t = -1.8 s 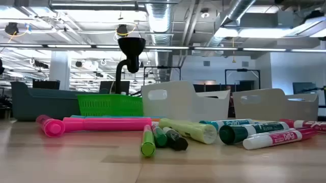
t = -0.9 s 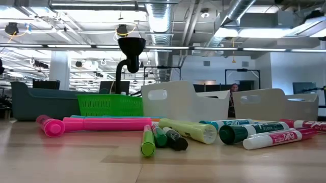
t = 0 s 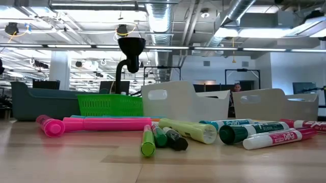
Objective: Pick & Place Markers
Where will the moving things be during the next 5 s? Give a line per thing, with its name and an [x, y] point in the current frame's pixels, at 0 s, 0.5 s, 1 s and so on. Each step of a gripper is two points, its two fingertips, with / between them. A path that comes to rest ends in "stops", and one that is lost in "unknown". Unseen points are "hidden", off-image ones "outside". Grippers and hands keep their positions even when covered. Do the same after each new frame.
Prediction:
thick red Expo marker: [308, 126] [308, 126] [308, 126] [308, 126] [308, 126] [308, 126] [308, 126] [307, 125] [290, 89] [283, 83] [281, 87]
robot's right gripper: outside outside outside outside [234, 2]/[233, 3] [257, 25]/[251, 41] [298, 109]/[294, 113] [307, 138]/[302, 136] [274, 97]/[274, 99] [253, 59]/[253, 58] [265, 96]/[264, 95]

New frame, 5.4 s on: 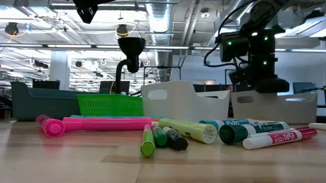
thick dark green Expo marker: [253, 132] [253, 132] [253, 132] [253, 132] [254, 132] [250, 98] [250, 58] [271, 80] hidden hidden hidden
thin purple Expo marker: [278, 134] [278, 134] [278, 134] [277, 134] [276, 134] hidden hidden hidden hidden [297, 139] [284, 138]
robot's left gripper: outside [116, 1]/outside [116, 0]/outside [123, 10]/[120, 4] outside outside stops
robot's right gripper: [262, 114]/[261, 112] [259, 105]/[255, 100] [254, 70]/[250, 70] [262, 48]/[243, 58] [264, 141]/[249, 138] [242, 112]/[238, 112] [249, 48]/[247, 48] [269, 83]/[267, 82] [267, 101]/[266, 100] [274, 117]/[271, 114] [265, 76]/[263, 74]

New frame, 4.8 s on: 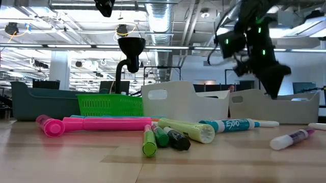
thin purple Expo marker: [291, 139] [273, 136] [258, 135] [259, 134] [260, 133] [251, 132] [250, 132] [254, 133] stops
thick teal Expo marker: [227, 126] [227, 126] [226, 123] [223, 110] [219, 97] [244, 74] [270, 81] hidden hidden hidden hidden
robot's left gripper: outside outside [144, 12]/[143, 2] [143, 10]/outside [143, 9]/outside [143, 9]/outside [143, 9]/outside [143, 9]/outside [143, 9]/outside outside [89, 37]/[79, 25]
robot's right gripper: [274, 97]/[270, 94] [244, 35]/[240, 39] [243, 74]/[233, 77] [234, 123]/[222, 122] [222, 117]/[219, 116] [250, 65]/[249, 65] [268, 91]/[268, 91] [263, 111]/[263, 110] [251, 105]/[252, 101] [240, 68]/[240, 69] [213, 7]/[209, 12]

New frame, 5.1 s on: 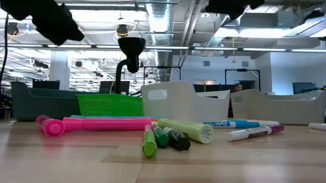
pink highlighter: [50, 126] [50, 126] [54, 125] [61, 72] [89, 59] hidden hidden hidden hidden hidden hidden
robot's left gripper: [84, 39]/[73, 26] [61, 96]/[45, 94] [53, 131]/[36, 135] [65, 74]/[59, 72] [94, 62]/[95, 60] [66, 97]/[68, 98] [62, 104]/[65, 105] [71, 75]/[72, 69] outside outside outside
robot's right gripper: [208, 7]/[205, 11] [196, 24]/[195, 27] [194, 28]/[194, 30] [195, 27]/[194, 30] [196, 29]/[195, 32] [198, 28]/[196, 32] [200, 27]/[198, 32] [180, 43]/[178, 50] [170, 46]/[168, 52] [166, 38]/[164, 43] [166, 38]/[164, 44]

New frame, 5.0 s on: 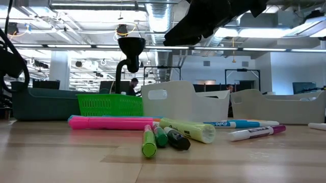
coral red highlighter: hidden [65, 72] [70, 77] hidden hidden hidden hidden hidden hidden hidden hidden
thick pink Expo marker: hidden hidden hidden hidden hidden hidden hidden hidden hidden [35, 58] [99, 43]
robot's left gripper: outside [53, 72]/[52, 70] [76, 88]/[77, 89] [69, 99]/[70, 101] [80, 69]/[82, 65] outside outside outside outside [36, 68]/[39, 64] [131, 30]/[133, 28]
robot's right gripper: [166, 38]/[164, 44] [166, 39]/[165, 45] [166, 39]/[165, 45] [169, 42]/[167, 48] [168, 43]/[166, 48] [168, 44]/[166, 49] [167, 41]/[165, 47] [167, 42]/[166, 47] [168, 43]/[167, 49] [175, 32]/[173, 37] [182, 23]/[177, 31]

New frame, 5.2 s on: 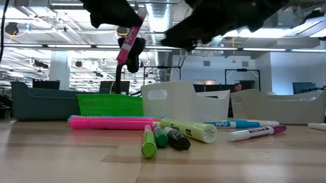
thick pink Expo marker: [132, 36] [139, 30] [148, 27] [175, 32] [224, 51] [262, 81] [277, 93] hidden hidden hidden hidden
robot's left gripper: [140, 27]/[142, 25] [152, 14]/[153, 11] [153, 16]/[154, 12] [152, 26]/[154, 21] [149, 43]/[152, 37] [151, 39]/[154, 33] [153, 37]/[156, 30] [153, 36]/[156, 29] [155, 10]/[157, 1] outside outside
robot's right gripper: [164, 35]/[159, 43] [140, 19]/[137, 28] [139, 26]/[139, 29] [171, 37]/[170, 40] [224, 43]/[225, 43] [270, 92]/[270, 92] [271, 99]/[271, 99] [278, 119]/[279, 117] [272, 97]/[272, 94] [205, 14]/[203, 24] outside/[170, 0]

